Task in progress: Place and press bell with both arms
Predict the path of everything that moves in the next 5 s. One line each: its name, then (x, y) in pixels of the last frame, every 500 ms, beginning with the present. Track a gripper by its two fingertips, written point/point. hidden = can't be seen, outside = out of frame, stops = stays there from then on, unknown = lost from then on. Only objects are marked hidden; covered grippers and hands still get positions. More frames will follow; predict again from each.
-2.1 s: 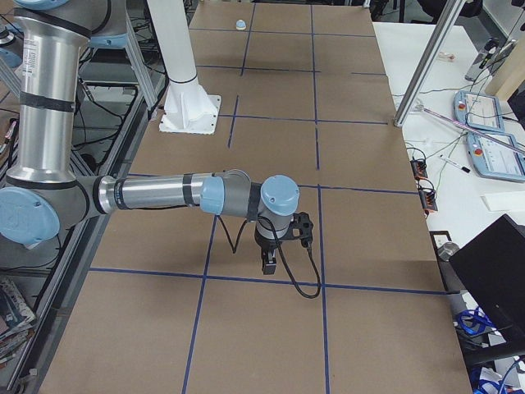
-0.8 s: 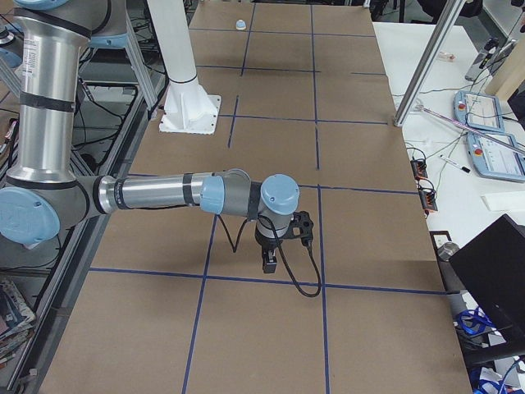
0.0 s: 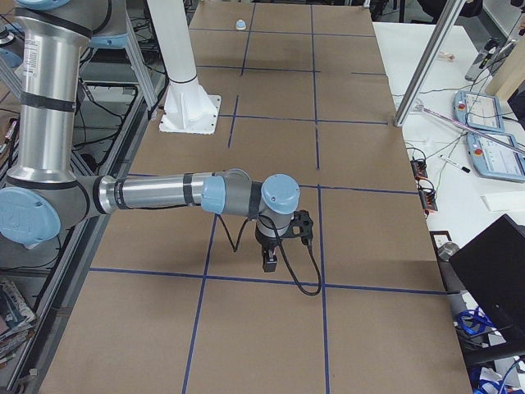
small blue and white bell: (240, 25) (240, 25) (240, 25) (240, 25) (240, 25) (240, 25) (245, 28) (250, 31) (255, 34) (272, 57) (287, 80)
robot's left gripper: outside/(269, 5) (267, 7)/(264, 13) (256, 15)/(253, 21) (245, 20)/(242, 26) (242, 22)/(238, 28) (240, 24)/(236, 29) (241, 25)/(236, 31) (240, 27)/(237, 31) (252, 35)/(249, 38) (273, 57)/(271, 60) (282, 78)/(281, 83)
robot's right gripper: (263, 238)/(267, 266) (264, 233)/(267, 261) (266, 233)/(271, 260) (267, 234)/(271, 261) (267, 234)/(271, 261) (267, 234)/(272, 261) (267, 234)/(272, 261) (267, 233)/(272, 261) (267, 232)/(273, 260) (269, 230)/(274, 257) (269, 226)/(274, 254)

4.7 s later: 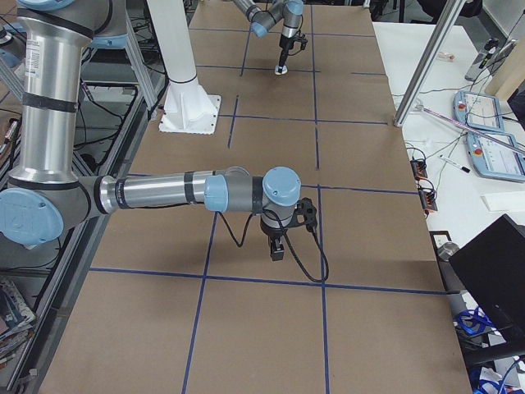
small blue and white bell: (281, 70) (292, 89) (301, 106) (305, 115) (306, 118) hidden hidden hidden (307, 119) stops
robot's left gripper: (279, 69)/(278, 73) (288, 86)/(287, 92) (301, 104)/(301, 111) (303, 113)/(304, 121) (305, 114)/(306, 122) (307, 111)/(308, 123) (319, 99)/(322, 109) (320, 71)/(324, 79) (315, 48)/(318, 53) (310, 43)/(312, 49) (309, 43)/(312, 49)
robot's right gripper: (269, 227)/(274, 255) (269, 224)/(274, 252) (272, 219)/(278, 246) (275, 215)/(282, 242) (277, 215)/(284, 241) (278, 213)/(285, 239) (294, 178)/(299, 202) (304, 129)/(303, 148) (298, 108)/(294, 122) (308, 105)/(305, 109) (309, 109)/(309, 109)

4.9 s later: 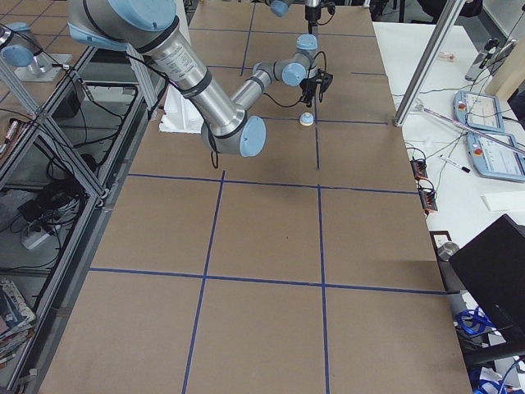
robot's left gripper: (309, 43)/(312, 49) (309, 43)/(312, 49) (309, 43)/(312, 48) (309, 43)/(312, 48) (309, 43)/(312, 48) (309, 42)/(311, 48) (308, 42)/(310, 47) (304, 35)/(305, 41) (298, 11)/(295, 18) outside outside
robot's right gripper: (308, 108)/(308, 108) (309, 112)/(309, 112) (307, 114)/(307, 114) (306, 113)/(306, 113) (306, 115)/(306, 115) (306, 115)/(306, 115) (310, 107)/(310, 107) (312, 125)/(312, 126) (318, 166)/(314, 182) (308, 214)/(308, 241) (293, 235)/(297, 263)

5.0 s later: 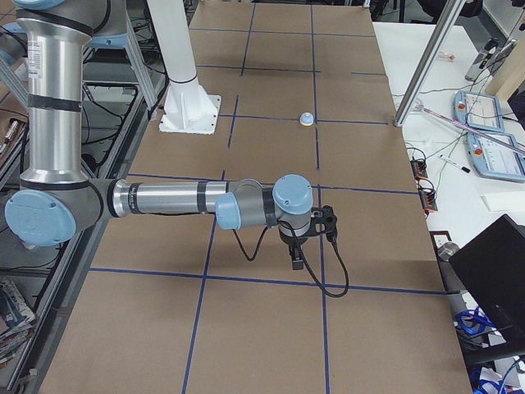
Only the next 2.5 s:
robot's right gripper: (293, 235)/(297, 263) (284, 240)/(288, 267) (279, 243)/(284, 270) stops

